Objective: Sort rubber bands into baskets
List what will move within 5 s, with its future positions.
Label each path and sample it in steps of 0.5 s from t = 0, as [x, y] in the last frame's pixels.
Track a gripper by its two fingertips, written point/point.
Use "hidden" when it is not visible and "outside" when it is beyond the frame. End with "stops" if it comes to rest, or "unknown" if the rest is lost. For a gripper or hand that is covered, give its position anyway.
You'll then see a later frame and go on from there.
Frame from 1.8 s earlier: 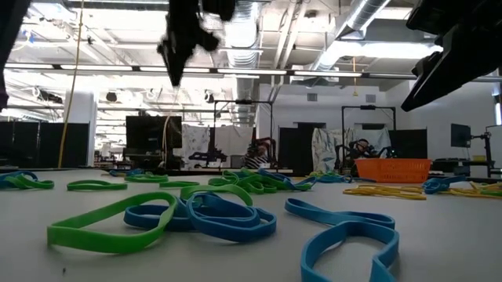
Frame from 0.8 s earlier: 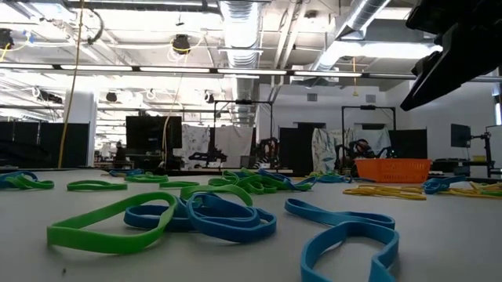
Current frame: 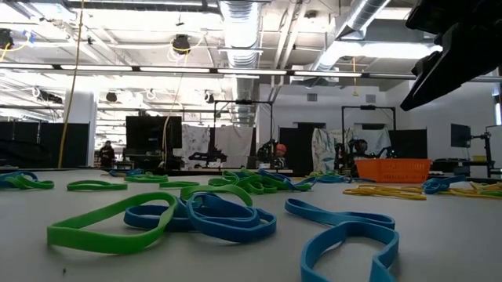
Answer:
robot's left gripper: outside outside outside outside outside outside outside [53, 23]/[14, 5] [193, 57]/[196, 59] [209, 82]/[214, 87] [207, 99]/[213, 103]

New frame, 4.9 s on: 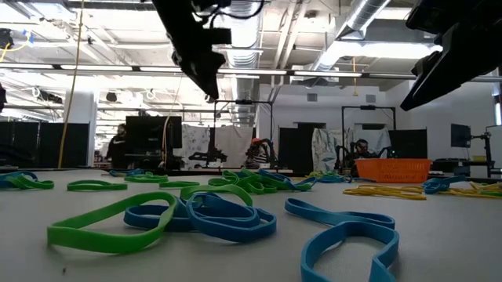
robot's left gripper: [209, 95]/[215, 99] [190, 111]/[198, 114] [156, 131]/[165, 133] [132, 150]/[141, 152] [124, 168]/[132, 170] [128, 170]/[135, 172] [117, 168]/[125, 169] [116, 176]/[124, 178] [131, 160]/[138, 162] [118, 173]/[124, 175] [116, 170]/[119, 171]

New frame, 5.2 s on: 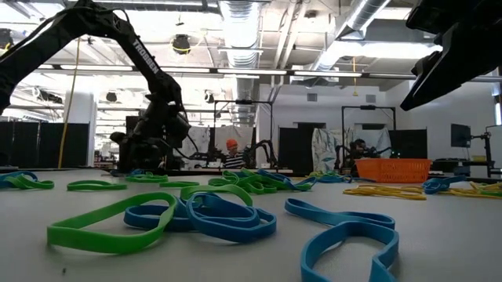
thin tan rubber band: [112, 174] [112, 174] [112, 174] [112, 174] [114, 172] [126, 164] [140, 149] [154, 134] [175, 115] [197, 78] hidden
robot's left gripper: [121, 171]/[126, 172] [120, 171]/[128, 173] [123, 173]/[131, 175] [126, 176]/[130, 176] [122, 173]/[122, 173] [139, 152]/[139, 152] [152, 127]/[152, 127] [161, 121]/[161, 121] [179, 100]/[179, 100] [170, 47]/[170, 47] outside

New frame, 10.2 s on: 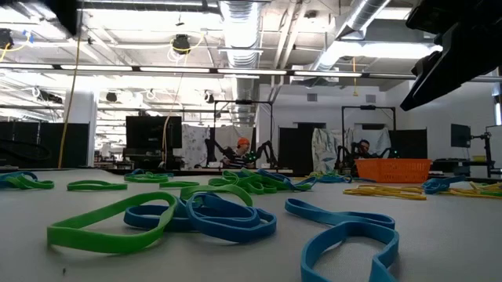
robot's left gripper: [83, 35]/[24, 13] [229, 46]/[225, 47] [297, 54]/[300, 54] [303, 85]/[304, 83] [300, 95]/[302, 97] [267, 81]/[267, 78] [234, 84]/[234, 78] [222, 83]/[218, 77] [212, 99]/[212, 95] [209, 103]/[209, 98] [209, 103]/[209, 98]
robot's right gripper: [415, 101]/[403, 109] [408, 90]/[397, 101] [351, 41]/[347, 60] [340, 57]/[341, 73] [349, 79]/[349, 90] [344, 86]/[344, 93] [329, 82]/[326, 90] [299, 148]/[298, 151] [308, 174]/[309, 177] [303, 174]/[303, 175] [303, 150]/[303, 151]

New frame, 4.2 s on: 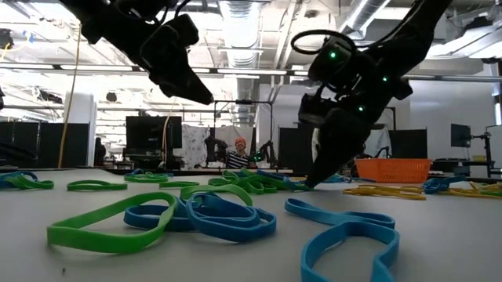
blue rubber band: [284, 180] [289, 180] [293, 180] [298, 179] [295, 183] [295, 183] [296, 183] stops
robot's right gripper: [308, 189]/[308, 191] [304, 166]/[304, 166] [304, 162]/[305, 165] [304, 180]/[305, 181] [303, 167]/[304, 168] [314, 181]/[318, 184] [314, 180]/[317, 183] [289, 157]/[290, 162] [277, 190]/[278, 192] [280, 175]/[281, 178] [283, 180]/[284, 181]

